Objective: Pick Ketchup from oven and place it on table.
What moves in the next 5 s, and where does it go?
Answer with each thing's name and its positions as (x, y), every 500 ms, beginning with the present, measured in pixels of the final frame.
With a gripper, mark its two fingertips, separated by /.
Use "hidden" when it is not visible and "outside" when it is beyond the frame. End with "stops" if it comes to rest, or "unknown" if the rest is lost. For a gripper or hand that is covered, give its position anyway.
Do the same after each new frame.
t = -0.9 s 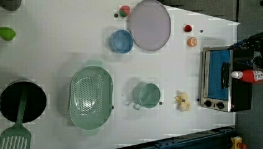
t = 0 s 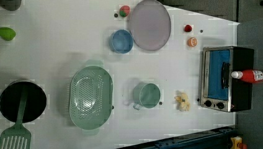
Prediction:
red ketchup bottle: (252, 76) (252, 76) (252, 76) (251, 76) (250, 74) (258, 74) (255, 54) (211, 57) (191, 66) (176, 76) (174, 74)
black robot gripper: outside outside outside (258, 70)/(256, 87) (250, 68)/(251, 82) outside (258, 37)/(262, 52) (210, 47)/(219, 61) (191, 58)/(198, 70) (180, 66)/(186, 78) (195, 54)/(203, 69)

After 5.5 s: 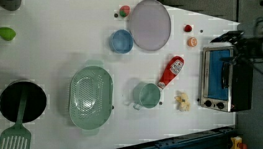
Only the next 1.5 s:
black robot gripper: (210, 42)/(220, 60) (249, 30)/(255, 52) (244, 35)/(252, 55) (241, 37)/(250, 57)

